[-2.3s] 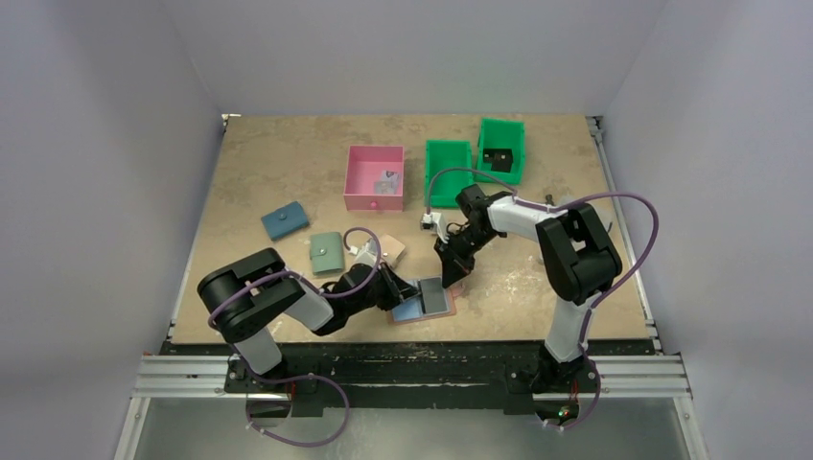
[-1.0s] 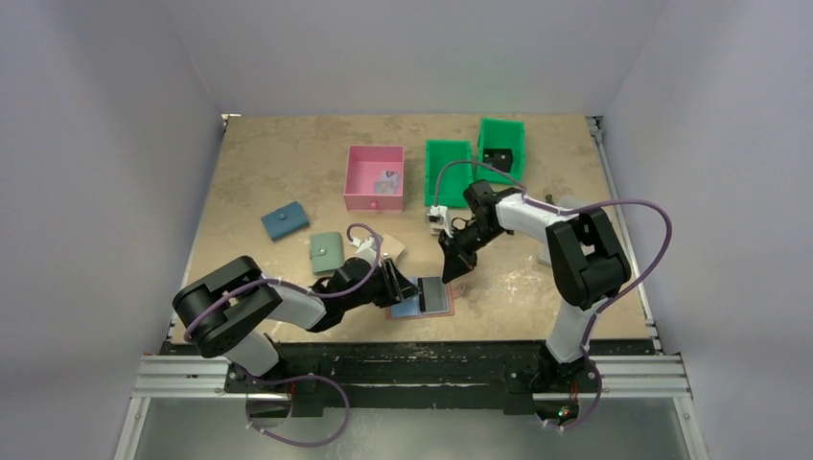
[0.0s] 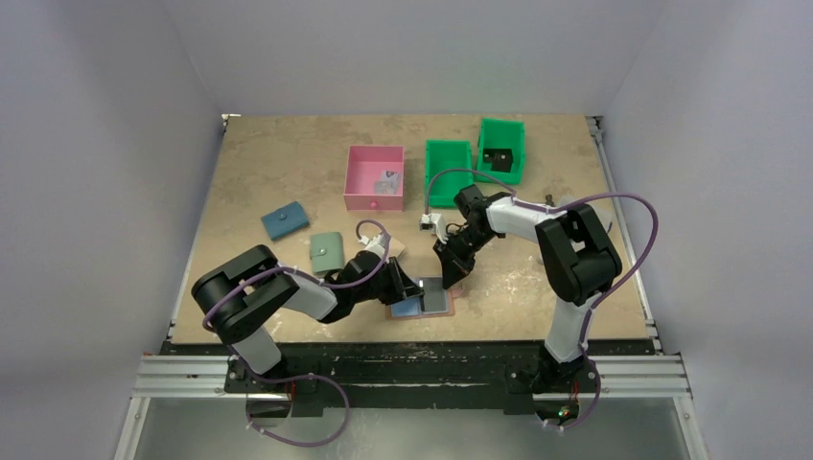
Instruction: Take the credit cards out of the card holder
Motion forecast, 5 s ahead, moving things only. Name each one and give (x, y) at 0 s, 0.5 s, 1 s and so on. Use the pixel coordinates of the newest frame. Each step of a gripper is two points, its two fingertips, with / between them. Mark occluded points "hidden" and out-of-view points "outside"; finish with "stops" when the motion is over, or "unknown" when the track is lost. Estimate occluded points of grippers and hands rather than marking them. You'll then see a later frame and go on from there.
black credit card: (431, 295) (427, 295) (417, 296) (408, 296) (407, 293) (409, 293) (413, 290) (428, 268) (457, 228) (479, 196) (489, 176)
left gripper: (422, 290)/(418, 295) (416, 292)/(413, 296) (408, 293)/(405, 297) (399, 294)/(397, 297) (399, 290)/(396, 293) (401, 287)/(399, 291) (401, 284)/(396, 290) (394, 269)/(379, 288) (390, 264)/(371, 288) stops
right gripper: (445, 288)/(448, 287) (445, 288)/(448, 287) (445, 288)/(448, 287) (443, 288)/(450, 286) (429, 268)/(437, 283) (416, 268)/(423, 284) (413, 279)/(419, 282) (433, 258)/(437, 262) (465, 221)/(468, 226) (488, 193)/(491, 198) (497, 171)/(500, 176)

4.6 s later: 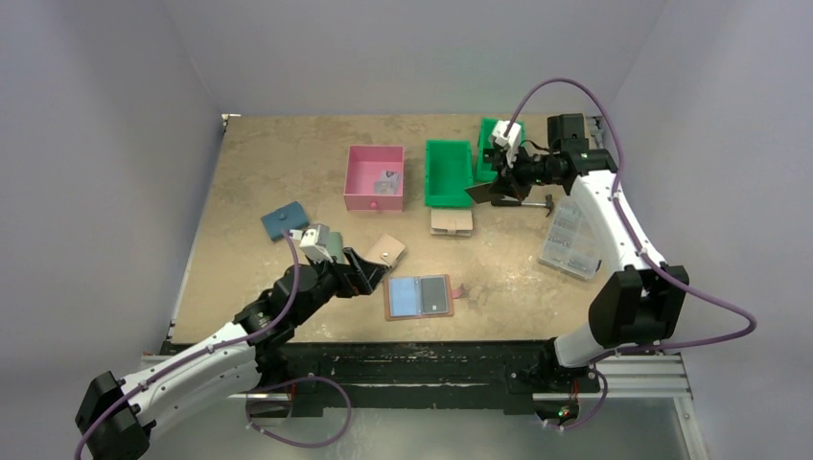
black credit card: (481, 192) (492, 172) (498, 159) stops
left gripper: (387, 267)/(370, 291) (386, 269)/(368, 294) (386, 271)/(368, 294) (386, 271)/(368, 294) (386, 272)/(368, 295) (388, 273)/(371, 295) (395, 275)/(376, 297) (409, 281)/(385, 300) (421, 284)/(400, 304) (436, 273)/(431, 307) (450, 281)/(447, 317)
right gripper: (490, 189)/(493, 194) (499, 167)/(502, 172) (504, 154)/(508, 159) (500, 147)/(506, 153) (495, 140)/(504, 146) (481, 152)/(495, 166) (479, 166)/(496, 181) (475, 225)/(489, 232) (471, 252)/(475, 260) (472, 257)/(479, 262) (475, 256)/(482, 261)

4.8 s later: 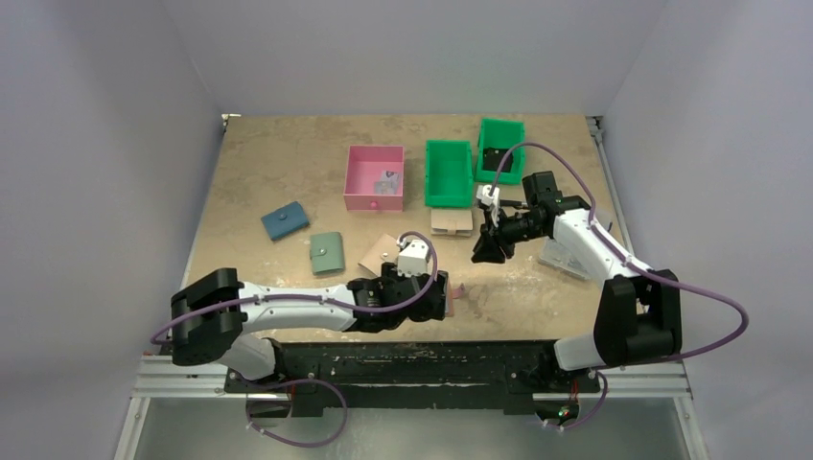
left gripper: (446, 276)/(443, 314) (458, 292)/(453, 323) (468, 299)/(463, 327) (466, 286)/(459, 314) (466, 281)/(457, 309) (466, 281)/(457, 308) (463, 280)/(454, 306) (439, 288)/(434, 306) (437, 293)/(430, 308) stops
right gripper: (474, 257)/(480, 262) (478, 254)/(486, 259) (481, 253)/(489, 258) (481, 253)/(489, 258) (481, 253)/(489, 258) (481, 253)/(489, 258) (481, 254)/(489, 258) (462, 269)/(468, 272) (450, 282)/(454, 282) (443, 285)/(447, 285) (441, 285)/(445, 285)

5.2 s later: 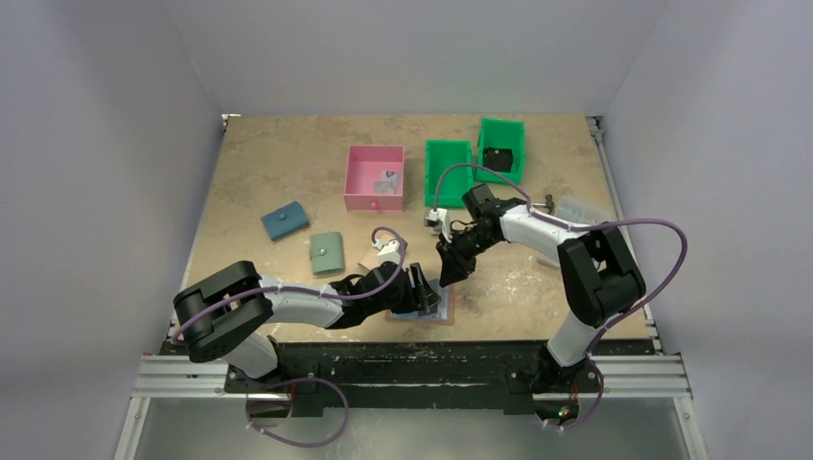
open card holder with blue sleeves: (419, 302) (419, 302) (419, 302) (418, 303) (418, 304) (418, 304) (418, 304) (415, 302) (408, 300) (410, 288) (416, 284)
left gripper: (440, 297)/(431, 311) (438, 297)/(430, 311) (435, 297)/(426, 311) (433, 298)/(423, 312) (435, 299)/(423, 313) (434, 301)/(419, 311) (422, 301)/(414, 311) (408, 297)/(401, 306) (401, 297)/(395, 304) (407, 289)/(401, 296) (412, 286)/(406, 293)
right gripper: (441, 285)/(445, 286) (441, 286)/(445, 286) (441, 285)/(445, 285) (438, 285)/(441, 285) (431, 290)/(436, 290) (427, 292)/(433, 294) (423, 296)/(428, 296) (424, 299)/(429, 297) (426, 296)/(431, 295) (428, 289)/(433, 293) (428, 286)/(433, 291)

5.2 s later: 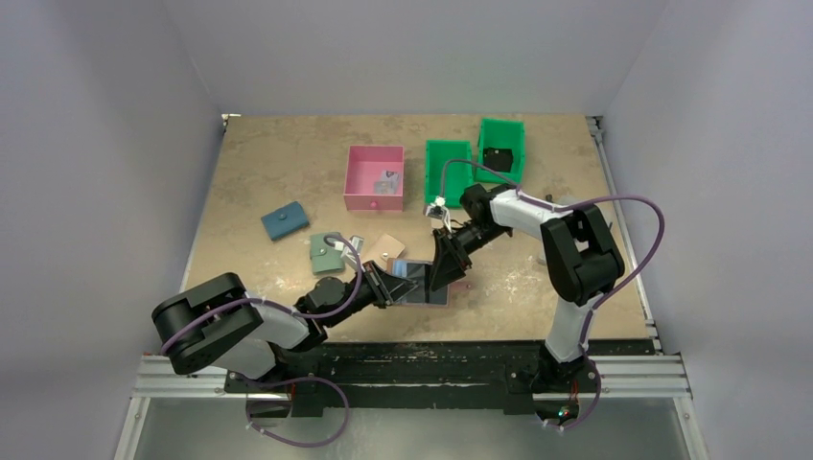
open card holder with blue sleeves: (418, 283) (419, 281) (418, 281) (409, 288) (400, 300) (398, 307) (398, 308) (399, 308) (402, 308) stops
black credit card: (436, 286) (435, 284) (433, 284) (426, 288) (425, 290) (437, 274) (456, 243) (480, 199) (496, 158) (504, 139) (502, 146)
left gripper: (414, 285)/(408, 292) (415, 283)/(409, 292) (415, 283)/(409, 292) (407, 287)/(402, 294) (396, 294)/(391, 299) (396, 299)/(391, 304) (402, 300)/(396, 305) stops
right gripper: (428, 286)/(433, 291) (427, 283)/(432, 287) (428, 282)/(432, 286) (430, 286)/(434, 290) (435, 288)/(438, 292) (447, 273)/(450, 277) (466, 244)/(468, 248) (489, 200)/(492, 205) (500, 158)/(504, 164) (501, 137)/(506, 143) (499, 139)/(505, 145)

